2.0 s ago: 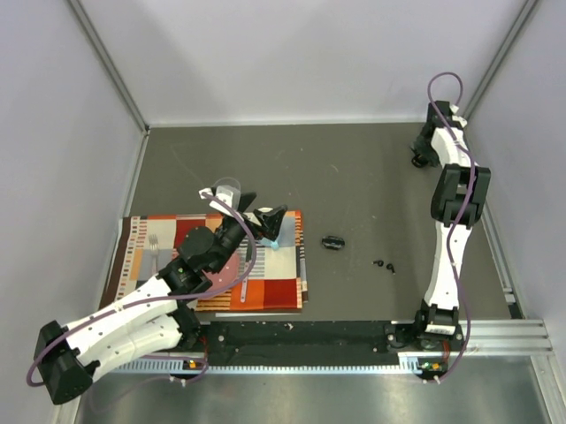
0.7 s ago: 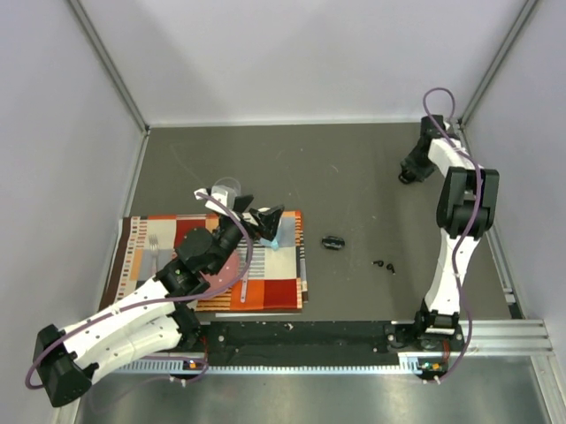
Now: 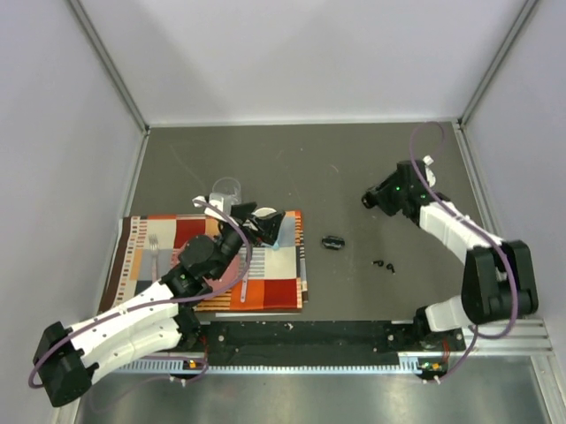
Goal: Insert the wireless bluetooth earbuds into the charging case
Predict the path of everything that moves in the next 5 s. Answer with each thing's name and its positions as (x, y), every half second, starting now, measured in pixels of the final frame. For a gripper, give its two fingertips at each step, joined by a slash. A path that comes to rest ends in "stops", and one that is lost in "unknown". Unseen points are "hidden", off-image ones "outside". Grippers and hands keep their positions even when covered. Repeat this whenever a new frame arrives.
black charging case with gold rim: (369, 200) (343, 202) (327, 207) (318, 209) (311, 211) (309, 210) (308, 210) (299, 215) (290, 224) (295, 224) (297, 223)
robot's left gripper: (255, 202)/(282, 210) (271, 203)/(295, 217) (290, 213)/(312, 229) (298, 209)/(319, 224) (302, 203)/(323, 216) (306, 204)/(319, 211) (309, 205)/(316, 209) (300, 212)/(306, 219) (295, 218)/(300, 228) (303, 216)/(308, 226) (305, 214)/(310, 224)
robot's right gripper: (370, 192)/(377, 202) (347, 192)/(351, 202) (329, 197)/(332, 207) (321, 199)/(324, 208) (312, 202)/(315, 212) (310, 201)/(312, 211) (308, 202)/(310, 211) (305, 187)/(317, 202) (298, 204)/(305, 213) (293, 213)/(301, 220) (293, 216)/(297, 221)

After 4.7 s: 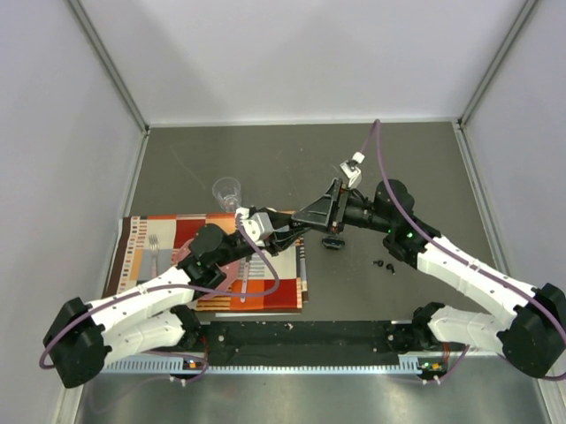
robot's left gripper: (306, 216)/(310, 226) (304, 212)/(309, 222) (305, 212)/(310, 222) (290, 207)/(305, 232) (289, 205)/(301, 225) (292, 206)/(302, 224) (297, 212)/(302, 220) (297, 212)/(302, 221) (293, 211)/(298, 219) (295, 218)/(299, 225) (299, 224)/(303, 232)
robot's right gripper: (293, 216)/(298, 221) (293, 217)/(296, 221) (295, 217)/(297, 220) (294, 214)/(293, 218) (293, 214)/(292, 219) (294, 215)/(292, 220) (293, 213)/(292, 218) (295, 214)/(294, 218) (299, 214)/(306, 221) (311, 223)/(323, 219) (307, 227)/(321, 224)

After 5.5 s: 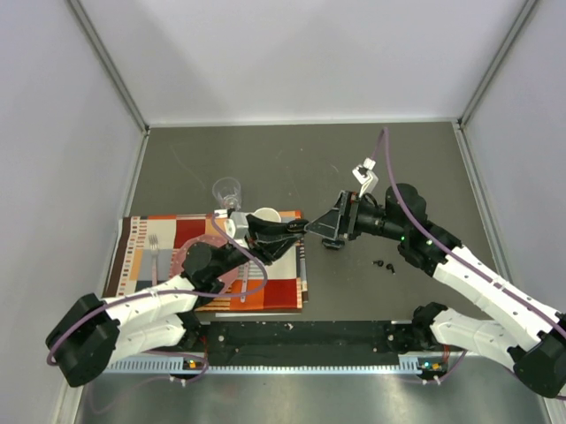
black charging case with gold rim: (298, 226) (296, 226) (298, 230) (296, 232) (288, 224) (288, 224) (288, 223) (289, 223) (289, 223) (288, 222) (284, 222)
robot's left gripper: (299, 226)/(302, 233) (297, 225)/(301, 233) (300, 230)/(303, 239) (298, 234)/(300, 244) (287, 223)/(292, 232) stops
robot's right gripper: (306, 225)/(319, 224) (304, 228)/(316, 225) (304, 224)/(314, 221) (298, 218)/(306, 218) (303, 225)/(309, 222) (295, 223)/(298, 223) (293, 225)/(295, 225) (292, 224)/(293, 225) (294, 225)/(296, 225) (293, 224)/(296, 224) (292, 224)/(300, 224)

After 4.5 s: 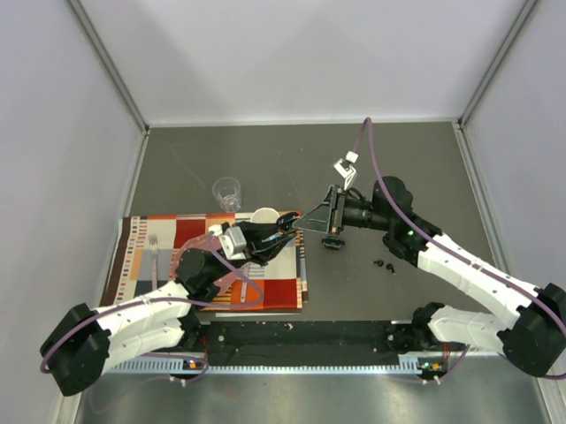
black charging case with gold rim: (288, 222) (284, 222) (276, 224) (274, 226) (272, 227) (268, 230) (263, 233) stops
robot's left gripper: (291, 223)/(296, 231) (288, 222)/(292, 230) (279, 223)/(284, 232) (276, 225)/(281, 233) (274, 226)/(279, 234) (272, 230)/(277, 238) stops
robot's right gripper: (293, 224)/(296, 224) (292, 224)/(300, 224) (317, 213)/(329, 213) (374, 233)/(390, 236) (382, 249)/(396, 251) (384, 256)/(395, 258) (376, 256)/(386, 259) (374, 257)/(385, 260) (373, 256)/(387, 261) (370, 257)/(383, 260) (361, 255)/(374, 257)

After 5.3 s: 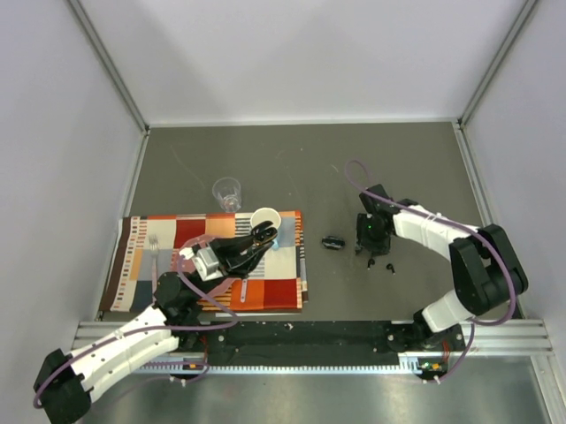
black earbud: (391, 268) (391, 268) (391, 268) (390, 266) (389, 264) (386, 259) (383, 251) stops
robot's right gripper: (358, 252)/(371, 254) (384, 246)/(396, 250) (383, 259)/(394, 262) (387, 264)/(396, 268) (390, 265)/(394, 267) (386, 253)/(389, 256) (380, 241)/(390, 246) (378, 241)/(389, 243) (379, 242)/(388, 244) (378, 245)/(386, 246) (378, 247)/(386, 248)

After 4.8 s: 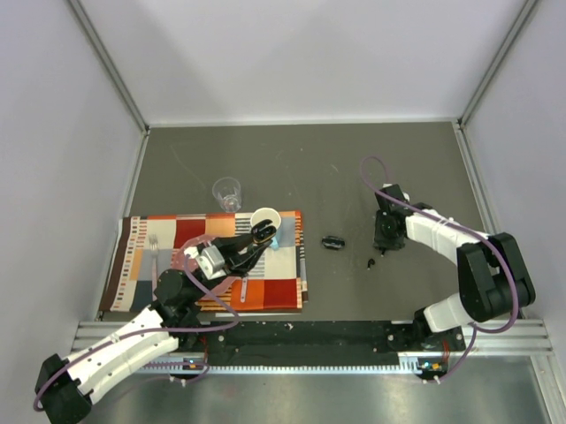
black charging case with gold rim: (263, 231) (263, 231) (263, 231) (268, 231) (272, 230) (279, 229) (278, 227) (276, 226) stops
black earbud: (383, 250) (383, 250) (383, 250) (366, 224) (326, 216) (300, 217) (284, 222) (280, 223) stops
robot's left gripper: (266, 231)/(271, 239) (265, 231)/(271, 239) (265, 230)/(271, 238) (270, 231)/(276, 239) (274, 232)/(279, 240) (281, 230)/(286, 238) (280, 227)/(285, 235) stops
robot's right gripper: (378, 247)/(385, 248) (380, 247)/(385, 248) (381, 247)/(385, 247) (373, 219)/(377, 220) (323, 214)/(326, 212) (299, 211)/(303, 209) (284, 217)/(288, 214) (280, 218)/(284, 215) (280, 218)/(284, 215) (277, 223)/(280, 219) (281, 218)/(284, 214)

